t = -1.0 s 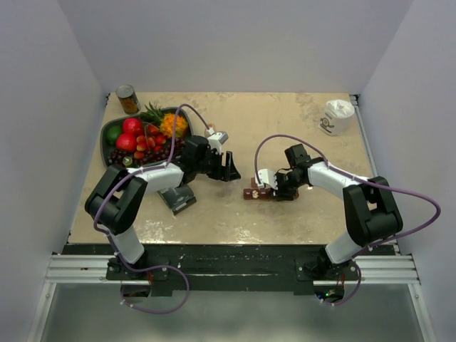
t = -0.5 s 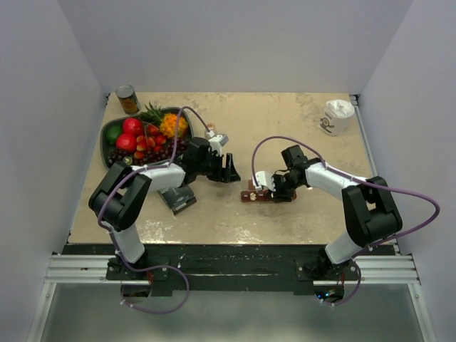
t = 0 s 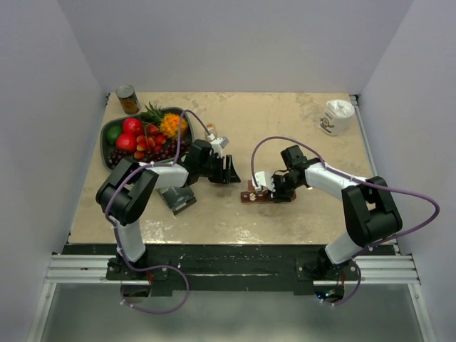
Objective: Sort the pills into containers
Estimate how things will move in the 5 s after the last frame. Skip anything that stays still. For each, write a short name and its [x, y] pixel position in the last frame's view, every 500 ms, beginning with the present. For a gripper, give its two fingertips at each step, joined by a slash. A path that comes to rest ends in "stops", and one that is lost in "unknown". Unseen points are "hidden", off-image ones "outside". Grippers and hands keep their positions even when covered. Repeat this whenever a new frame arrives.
robot's left gripper: [230, 179]/[240, 180] [242, 176]/[247, 176] [247, 184]/[249, 184] [252, 194]/[254, 195] [253, 193]/[254, 194] [257, 187]/[257, 187] [255, 194]/[256, 194] [246, 169]/[252, 171] [199, 133]/[220, 143] [160, 129]/[187, 139] [160, 138]/[187, 150]
robot's right gripper: [275, 201]/[273, 191] [274, 201]/[272, 191] [274, 201]/[272, 191] [274, 201]/[272, 191] [273, 201]/[272, 191] [273, 201]/[272, 191] [273, 201]/[272, 191] [273, 202]/[272, 189] [280, 190]/[282, 167] [294, 143]/[315, 122] [308, 125]/[338, 117]

